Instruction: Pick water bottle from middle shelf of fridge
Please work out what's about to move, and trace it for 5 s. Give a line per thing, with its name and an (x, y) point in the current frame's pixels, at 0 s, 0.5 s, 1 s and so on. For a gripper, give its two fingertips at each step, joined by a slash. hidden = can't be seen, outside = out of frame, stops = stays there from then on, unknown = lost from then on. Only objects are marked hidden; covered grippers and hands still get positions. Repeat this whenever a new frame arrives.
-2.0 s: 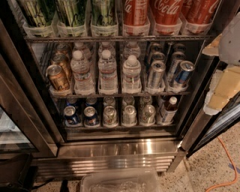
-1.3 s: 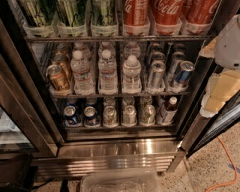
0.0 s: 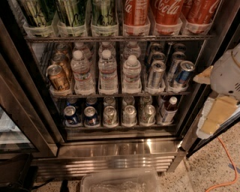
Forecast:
robot gripper: (199, 136)/(194, 78) (184, 158)/(184, 98) (162, 171)/(170, 111) (147, 163)/(159, 109) (142, 159)/(157, 107) (127, 142)/(155, 98) (120, 131)/(157, 93) (118, 126)/(158, 90) (116, 120)/(159, 88) (115, 114)/(158, 85) (114, 108)/(155, 82)

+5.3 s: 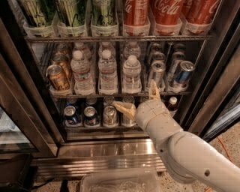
clear water bottle with white cap: (132, 74) (132, 74) (132, 74) (132, 74) (132, 73) (132, 72) (133, 71) (134, 69) stops
robot gripper: (113, 103)/(153, 80) (115, 96)/(147, 78) (117, 91)/(143, 77) (117, 87)/(142, 75) (118, 83)/(142, 74) (119, 80)/(142, 72) (121, 77)/(143, 70) (122, 75)/(144, 68) (122, 74)/(143, 68) (122, 73)/(143, 68) (121, 71)/(143, 67)

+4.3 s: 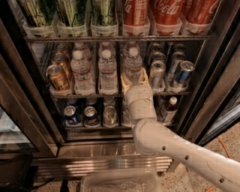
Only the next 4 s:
clear water bottle with white cap: (133, 68) (133, 68) (132, 68) (132, 68) (130, 69) (131, 72) (132, 75) (133, 76) (137, 76)
robot gripper: (122, 74)/(143, 68) (122, 72)/(143, 67) (121, 72)/(143, 67) (120, 73)/(143, 67) (119, 75)/(141, 68) (120, 79)/(142, 70) (121, 83)/(143, 72) (123, 84)/(145, 73) (127, 87)/(149, 73)

